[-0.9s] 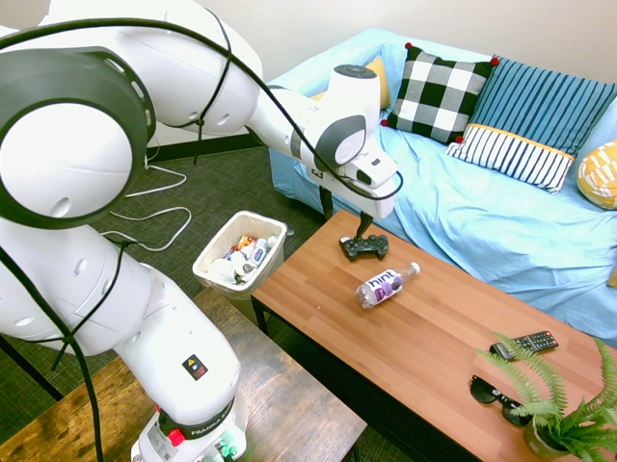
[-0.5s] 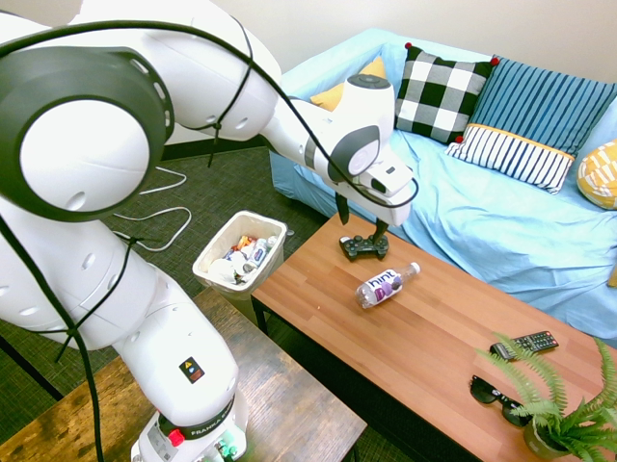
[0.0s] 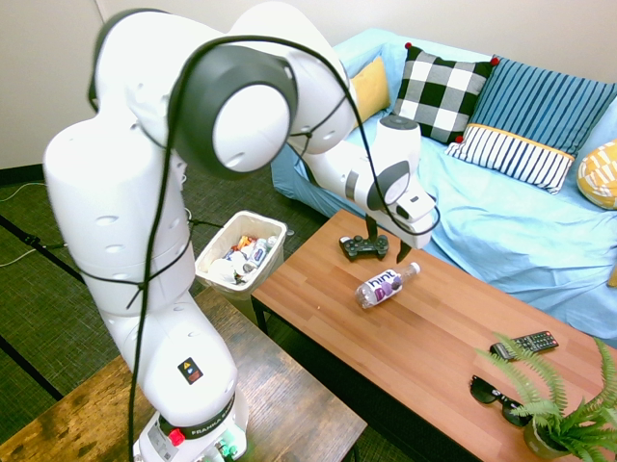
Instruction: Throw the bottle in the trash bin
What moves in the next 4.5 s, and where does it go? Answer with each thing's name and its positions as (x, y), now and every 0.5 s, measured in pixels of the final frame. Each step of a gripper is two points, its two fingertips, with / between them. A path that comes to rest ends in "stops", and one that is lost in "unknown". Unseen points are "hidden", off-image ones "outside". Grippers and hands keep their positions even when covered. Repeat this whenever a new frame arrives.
clear plastic bottle with purple label: (387, 286) (387, 286) (387, 286) (387, 286) (392, 286) (372, 240) (292, 207) (243, 218) (244, 226) (246, 230)
robot gripper: (373, 242)/(398, 263) (375, 269)/(397, 287) (375, 275)/(397, 294) (374, 280)/(394, 298) (383, 282)/(396, 295) (362, 235)/(376, 247) (280, 203)/(295, 215) (234, 215)/(247, 225) (234, 223)/(248, 233) (235, 226)/(253, 237)

